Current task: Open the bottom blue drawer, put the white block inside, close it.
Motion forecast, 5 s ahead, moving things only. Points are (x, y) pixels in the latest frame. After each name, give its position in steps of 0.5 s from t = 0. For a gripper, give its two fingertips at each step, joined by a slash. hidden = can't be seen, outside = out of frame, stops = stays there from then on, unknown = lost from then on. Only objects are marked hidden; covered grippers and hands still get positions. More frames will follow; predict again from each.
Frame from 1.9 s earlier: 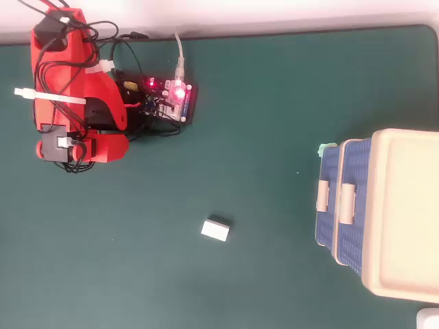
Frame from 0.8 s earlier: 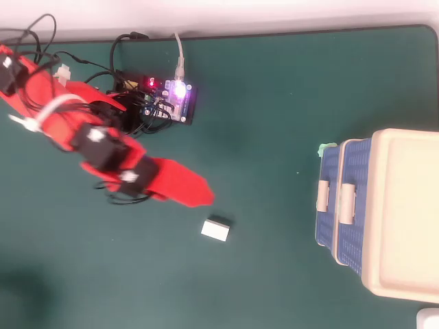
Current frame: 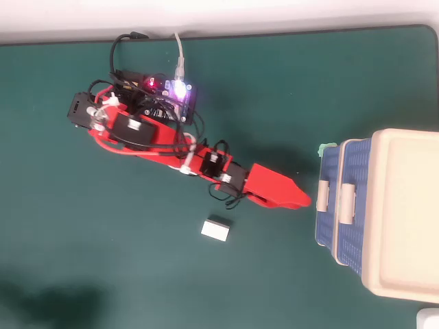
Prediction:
blue drawer with beige handle: (357, 200) (357, 200) (357, 200) (327, 197) (319, 196) stops
gripper: (302, 193)/(305, 201) (323, 200)/(328, 207) (328, 190)/(330, 192) (290, 185)/(292, 186) (243, 188)/(247, 193) (189, 189)/(178, 211) (201, 219)/(179, 230) (217, 233)/(192, 242) (244, 210)/(229, 225) (231, 198)/(216, 212) (231, 208)/(217, 219)

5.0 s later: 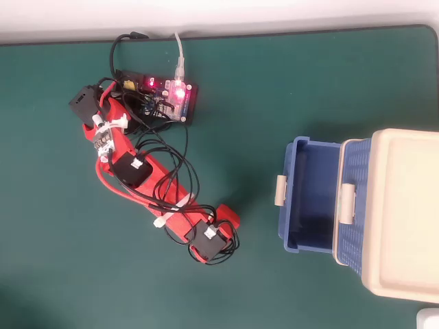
white block: hidden hidden (240, 231) (301, 191) (318, 190) hidden hidden hidden hidden hidden hidden
blue drawer with beige handle: (318, 196) (318, 196) (318, 196) (318, 196) (318, 196) (318, 196) (323, 197) (342, 199) (355, 200) stops
gripper: (231, 208)/(217, 219) (220, 218)/(215, 223) (261, 202)/(265, 211) (290, 183)/(296, 189) (298, 184)/(310, 196) (233, 166)/(247, 186) (246, 179)/(258, 197) (279, 177)/(295, 192) (301, 182)/(317, 197) (180, 179)/(180, 205) (133, 173)/(110, 172)

